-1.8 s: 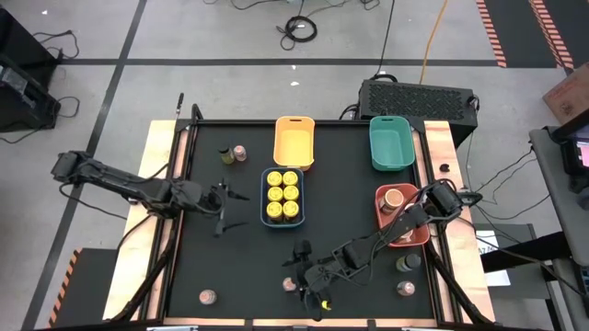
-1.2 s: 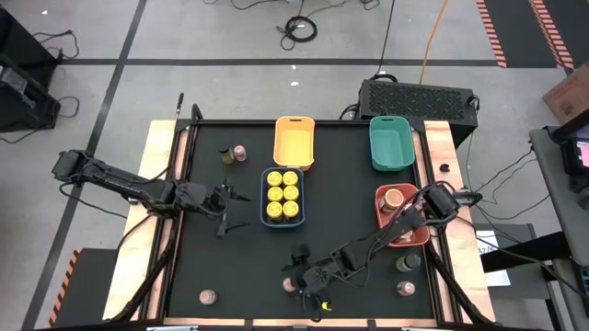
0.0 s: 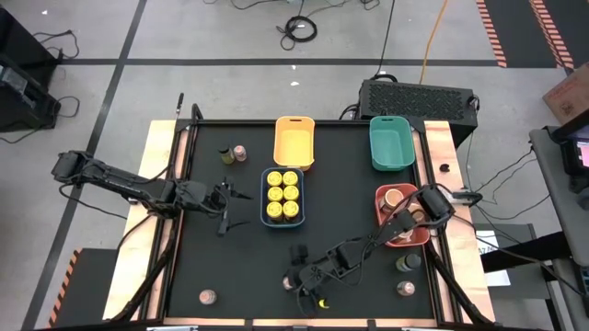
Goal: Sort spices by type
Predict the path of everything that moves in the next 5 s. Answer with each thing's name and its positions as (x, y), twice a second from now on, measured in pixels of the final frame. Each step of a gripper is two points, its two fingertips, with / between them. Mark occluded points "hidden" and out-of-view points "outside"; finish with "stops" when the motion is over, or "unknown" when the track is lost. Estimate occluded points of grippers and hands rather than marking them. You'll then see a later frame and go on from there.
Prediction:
small pink spice bottle: (289, 282) (309, 240) (346, 157) hidden hidden hidden hidden hidden (380, 138) stops
right gripper: (286, 277)/(292, 288) (307, 234)/(310, 246) (349, 152)/(345, 163) (383, 131)/(375, 139) (384, 131)/(375, 137) (384, 134)/(375, 140) (386, 133)/(375, 141) (386, 129)/(373, 140) (385, 124)/(370, 138) (339, 162)/(333, 175) (339, 227)/(339, 242)

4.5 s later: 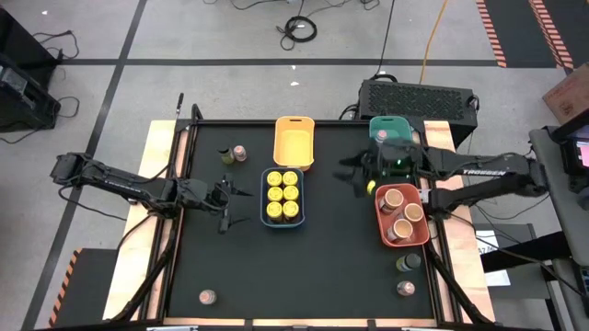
small pink spice bottle: (405, 289) (405, 289) (405, 289) hidden hidden hidden hidden hidden hidden hidden (369, 283)
right gripper: (339, 162)/(333, 175) (339, 227)/(339, 242) (368, 271)/(376, 285) (390, 280)/(403, 293) (391, 280)/(405, 293) (393, 280)/(408, 293) (394, 280)/(408, 292) (398, 283)/(407, 292) (397, 283)/(406, 292) (395, 282)/(404, 291) (365, 279)/(374, 288)

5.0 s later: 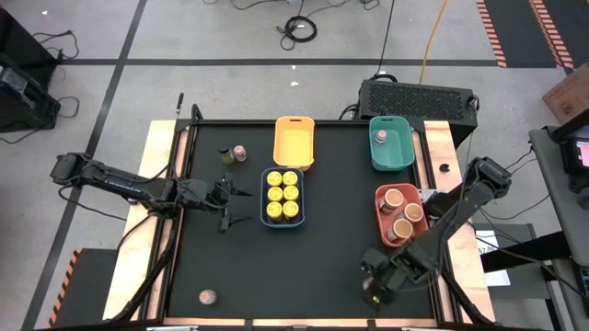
small pink spice bottle: (369, 283) (339, 245) (337, 180) hidden (389, 127) (392, 127) (394, 128) (393, 131) stops
right gripper: (365, 279)/(374, 288) (336, 239)/(341, 250) (337, 175)/(337, 186) (366, 141)/(360, 149) (393, 123)/(384, 130) (397, 124)/(387, 131) (399, 126)/(390, 132) (397, 128)/(388, 135) stops

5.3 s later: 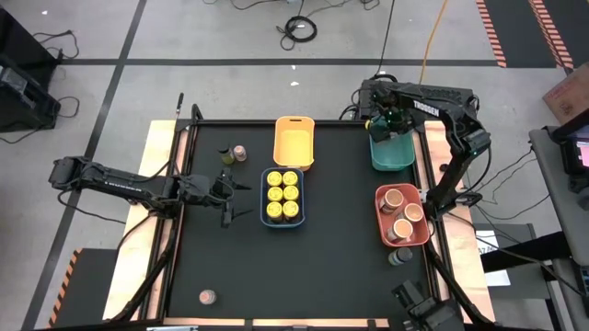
left gripper: (252, 188)/(253, 211) (252, 185)/(254, 207) (247, 182)/(251, 201) (238, 167)/(247, 179) (235, 156)/(249, 163) (232, 148)/(250, 150) (232, 152)/(249, 150) (234, 154)/(246, 152) (235, 156)/(246, 153) (239, 164)/(250, 163) (244, 189)/(253, 191)
right gripper: (399, 128)/(385, 137) (370, 120)/(360, 132) (331, 137)/(327, 151) (309, 161)/(309, 176) (310, 162)/(309, 179) (311, 164)/(310, 183) (316, 164)/(314, 184) (316, 159)/(315, 179) (316, 157)/(314, 177) (316, 158)/(314, 178) (315, 163)/(314, 184)

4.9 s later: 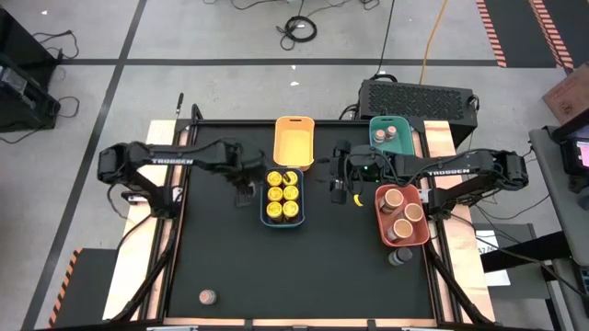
left gripper: (243, 182)/(254, 183) (248, 215)/(247, 225) (252, 228)/(248, 238) (256, 241)/(250, 250) (260, 254)/(252, 262) (262, 255)/(254, 264) (267, 250)/(253, 266) (266, 234)/(255, 256) (241, 199)/(245, 221) (234, 181)/(236, 201) (235, 181)/(237, 200)
right gripper: (316, 160)/(315, 180) (313, 177)/(313, 197) (314, 193)/(315, 212) (316, 209)/(317, 228) (318, 224)/(319, 244) (318, 224)/(319, 244) (318, 224)/(318, 244) (317, 225)/(318, 245) (294, 234)/(306, 257) (258, 244)/(268, 268) (255, 247)/(264, 270)

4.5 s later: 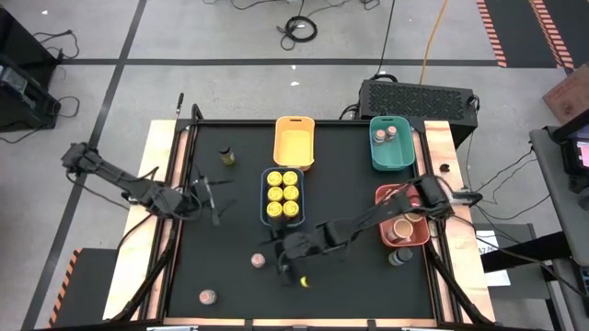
right gripper: (258, 244)/(268, 268) (255, 247)/(264, 270) (252, 250)/(260, 271) (252, 251)/(260, 271) (253, 252)/(259, 268) (254, 254)/(259, 267) (255, 255)/(259, 267) (255, 256)/(260, 267) (259, 253)/(263, 264) (295, 219)/(297, 230) (340, 178)/(339, 187)

